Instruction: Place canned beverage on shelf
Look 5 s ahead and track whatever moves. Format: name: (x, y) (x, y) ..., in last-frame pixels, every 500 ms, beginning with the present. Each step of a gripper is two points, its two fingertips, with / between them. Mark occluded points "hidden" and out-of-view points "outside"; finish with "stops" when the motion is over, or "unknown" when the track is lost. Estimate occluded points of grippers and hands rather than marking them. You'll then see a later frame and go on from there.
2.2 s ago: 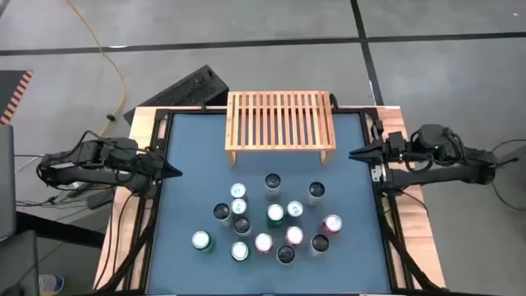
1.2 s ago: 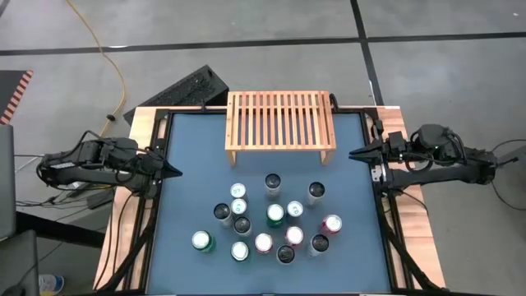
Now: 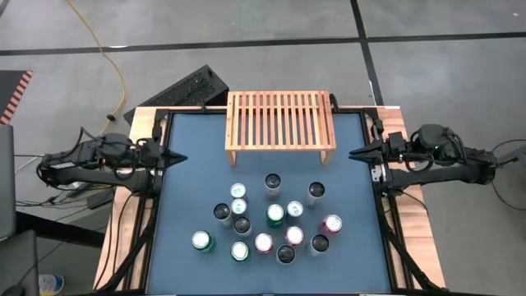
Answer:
robot's left gripper: (189, 159)/(189, 159) (189, 162)/(189, 162) (193, 160)/(193, 160) (198, 148)/(198, 148) (207, 145)/(207, 145) (222, 167)/(222, 168) (209, 159)/(207, 169) (205, 154)/(205, 163) (228, 159)/(227, 171) (256, 174)/(252, 189) (279, 194)/(274, 208)
robot's right gripper: (348, 155)/(348, 155) (348, 154)/(348, 154) (350, 152)/(350, 152) (349, 150)/(349, 150) (349, 145)/(349, 145) (349, 144)/(349, 143) (349, 147)/(348, 139) (348, 147)/(348, 140) (347, 144)/(348, 137) (346, 149)/(346, 142) (345, 152)/(346, 145)

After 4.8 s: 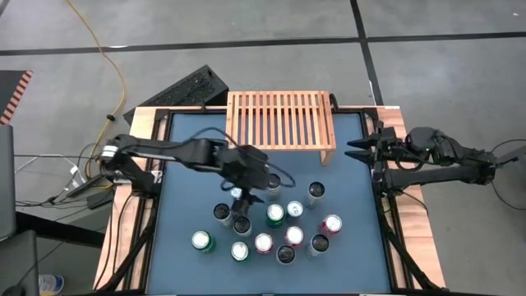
robot's left gripper: (272, 188)/(267, 203) (279, 202)/(275, 216) (283, 204)/(277, 219) (283, 199)/(279, 216) (285, 203)/(281, 220) (283, 205)/(279, 221) (280, 208)/(276, 223) (278, 210)/(276, 221) (285, 205)/(283, 215) (282, 205)/(276, 225) (280, 206)/(274, 226)

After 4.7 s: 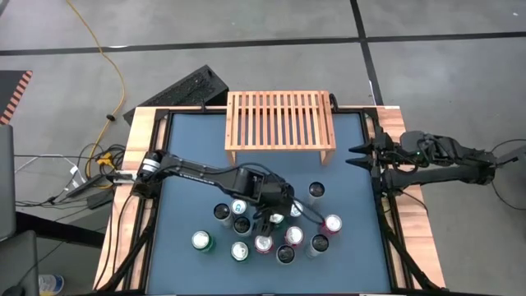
green soda can: (276, 218) (277, 218) (278, 219) (278, 218) (282, 202) (288, 163) (276, 131) (267, 124) stops
robot's left gripper: (283, 205)/(277, 225) (281, 207)/(275, 227) (280, 210)/(276, 226) (279, 209)/(276, 224) (282, 193)/(278, 210) (295, 146)/(293, 163) (274, 116)/(271, 131) (266, 112)/(259, 127) (266, 116)/(259, 131) (270, 113)/(264, 128) (270, 108)/(265, 126)
robot's right gripper: (347, 160)/(348, 152) (347, 161)/(348, 153) (347, 161)/(348, 153) (347, 162)/(348, 154) (347, 162)/(348, 154) (347, 161)/(348, 153) (346, 156)/(348, 148) (337, 151)/(340, 144) (332, 150)/(336, 141) stops

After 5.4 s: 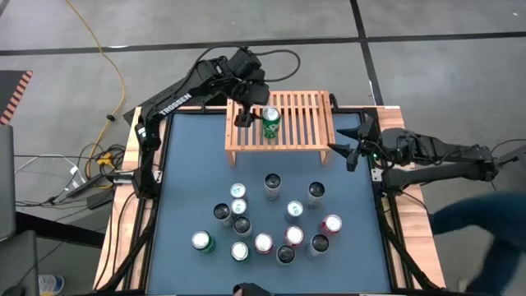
green soda can: (270, 123) (270, 123) (270, 123) (270, 123) (270, 123) (270, 123) (276, 115) (285, 107) (308, 95) (322, 87) (318, 87)
robot's left gripper: (267, 97)/(262, 117) (252, 85)/(251, 107) (234, 90)/(231, 113) (230, 92)/(228, 114) (229, 92)/(228, 114) (229, 92)/(229, 114) (229, 92)/(229, 114) (229, 91)/(229, 113) (232, 88)/(232, 110) (234, 92)/(234, 113) (235, 91)/(236, 112)
robot's right gripper: (329, 143)/(335, 132) (307, 127)/(314, 115) (285, 110)/(287, 95) (267, 120)/(266, 98) (273, 127)/(270, 107) (270, 128)/(266, 109) (270, 119)/(269, 109) (286, 100)/(288, 90) (321, 79)/(327, 71) (319, 84)/(324, 76) (316, 81)/(320, 72)

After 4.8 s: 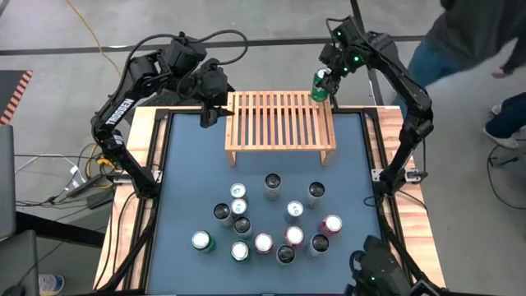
green soda can: (321, 86) (318, 91) (326, 102) (320, 93) stops
robot's right gripper: (319, 81)/(323, 72) (314, 85)/(316, 76) (324, 101)/(326, 90) (320, 89)/(323, 78) (320, 86)/(323, 75) (320, 88)/(322, 78) (320, 86)/(323, 76) (320, 87)/(323, 78) (320, 90)/(324, 78) (320, 92)/(324, 78) (315, 93)/(320, 76)

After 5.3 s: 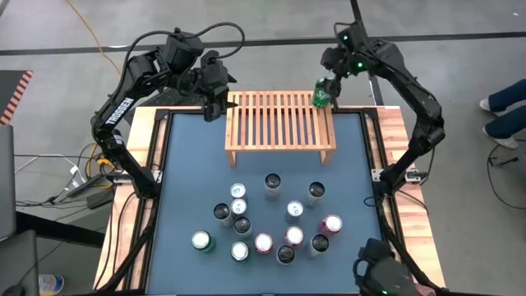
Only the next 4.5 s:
robot's left gripper: (237, 82)/(239, 104) (234, 88)/(234, 110) (220, 131)/(212, 154) (205, 171)/(202, 196) (204, 198)/(207, 224) (199, 227)/(207, 251) (191, 234)/(200, 255) (192, 227)/(201, 247) (200, 229)/(207, 249) (201, 229)/(209, 248)
robot's right gripper: (317, 82)/(323, 64) (331, 87)/(337, 70) (331, 128)/(330, 110) (317, 158)/(311, 137) (322, 180)/(311, 158) (328, 195)/(315, 173) stops

